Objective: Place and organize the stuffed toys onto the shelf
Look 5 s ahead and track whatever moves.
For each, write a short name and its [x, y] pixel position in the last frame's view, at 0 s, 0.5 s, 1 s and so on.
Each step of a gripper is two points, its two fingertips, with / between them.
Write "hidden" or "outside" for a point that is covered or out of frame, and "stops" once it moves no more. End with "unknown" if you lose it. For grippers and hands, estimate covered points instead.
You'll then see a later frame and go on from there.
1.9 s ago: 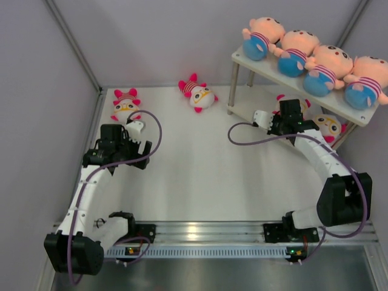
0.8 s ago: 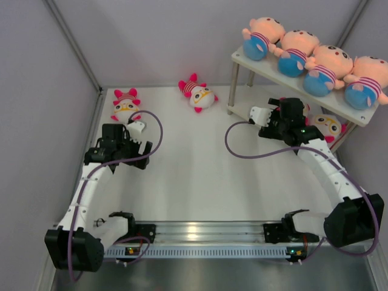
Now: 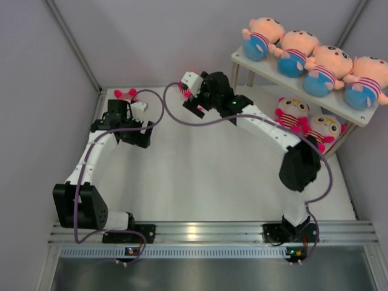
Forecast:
pink and white plush with glasses: [198, 94] [196, 93] [196, 92] [195, 94] [198, 126] [201, 152] [203, 153] [210, 152] [234, 125] [252, 106] [262, 107]
robot's left gripper: [131, 137]/[150, 143] [130, 138]/[149, 144] [132, 138]/[150, 144] [131, 137]/[150, 143] [128, 135]/[147, 141] [122, 141]/[143, 147] [121, 144]/[142, 150] [121, 145]/[142, 151] [122, 146]/[142, 152] stops
robot's right gripper: [193, 108]/[204, 88] [191, 112]/[206, 100] [197, 99]/[205, 90] [201, 97]/[201, 96] [202, 117]/[202, 116] [214, 156]/[213, 143] [184, 170]/[188, 154] [196, 164]/[197, 163] [224, 127]/[224, 127] [245, 115]/[245, 114] [255, 115]/[255, 114]

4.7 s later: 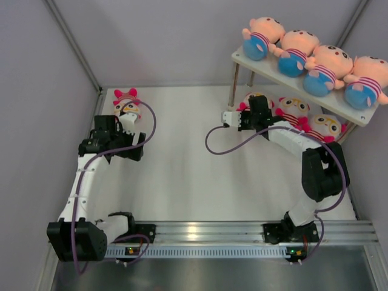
pink and white plush with glasses: [291, 115] [298, 116] stops
pink and white plush with glasses: [253, 109] [270, 106] stops
pink and white plush with glasses: [126, 106] [126, 106] [126, 106] [126, 106] [126, 106] [128, 106] [132, 104] [148, 136] [165, 169] [168, 174] [168, 173]
robot's left gripper: [122, 147]/[142, 154] [124, 149]/[143, 155] [124, 149]/[143, 155] [124, 149]/[143, 155] [111, 113]/[131, 120] [115, 111]/[132, 119] [130, 114]/[131, 114] [141, 132]/[142, 133] [149, 171]/[148, 172] [153, 172]/[152, 173] [153, 171]/[153, 172]
robot's right gripper: [247, 118]/[247, 117] [263, 114]/[263, 113] [265, 115]/[265, 114] [264, 120]/[269, 105] [259, 120]/[265, 98] [249, 123]/[254, 101] [248, 126]/[252, 104] [234, 136]/[240, 111] [210, 170]/[200, 149] [203, 172]/[185, 163] [197, 175]/[178, 170]

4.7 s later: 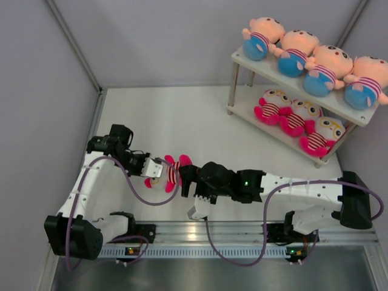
pink and white plush with glasses: [272, 107] [272, 107] [272, 107] [272, 107] [272, 107] [274, 104] [277, 102] stops
pink and white plush with glasses: [169, 174] [168, 172] [170, 166] [191, 144] [232, 108] [247, 99] [256, 96] [263, 88] [262, 80] [263, 83] [259, 87]
robot's left gripper: [153, 172]/[153, 173] [153, 169]/[153, 171] [155, 164]/[151, 176] [149, 144]/[152, 166] [140, 141]/[148, 162] [139, 142]/[148, 163] [141, 143]/[149, 163] [141, 143]/[149, 163] [140, 144]/[148, 165] stops
robot's right gripper: [198, 175]/[179, 169] [193, 175]/[175, 170] [180, 169]/[179, 169] [204, 153]/[204, 151] [234, 114]/[235, 112] [246, 96]/[248, 95] [252, 106]/[253, 105] [258, 95]/[259, 94] [258, 92]/[259, 91] [251, 96]/[260, 90] [244, 94]/[256, 85]

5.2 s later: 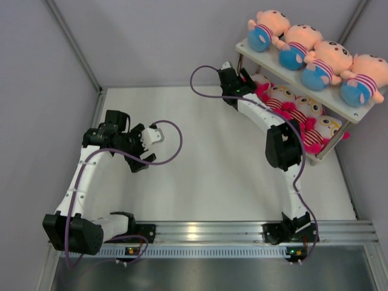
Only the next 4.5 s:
robot's left gripper: [140, 147]/[148, 167] [141, 147]/[148, 167] [141, 147]/[148, 167] [141, 148]/[148, 168] [141, 148]/[148, 168] [140, 148]/[148, 168] [140, 152]/[148, 172] [129, 170]/[141, 188] [124, 174]/[141, 188] [124, 176]/[142, 188]
robot's right gripper: [242, 94]/[254, 85] [238, 103]/[252, 91] [235, 106]/[249, 93] [231, 111]/[240, 102] [234, 111]/[236, 109] [241, 101]/[244, 99] [222, 130]/[236, 113] [229, 166]/[249, 159] [242, 165]/[263, 165] [246, 168]/[267, 169]

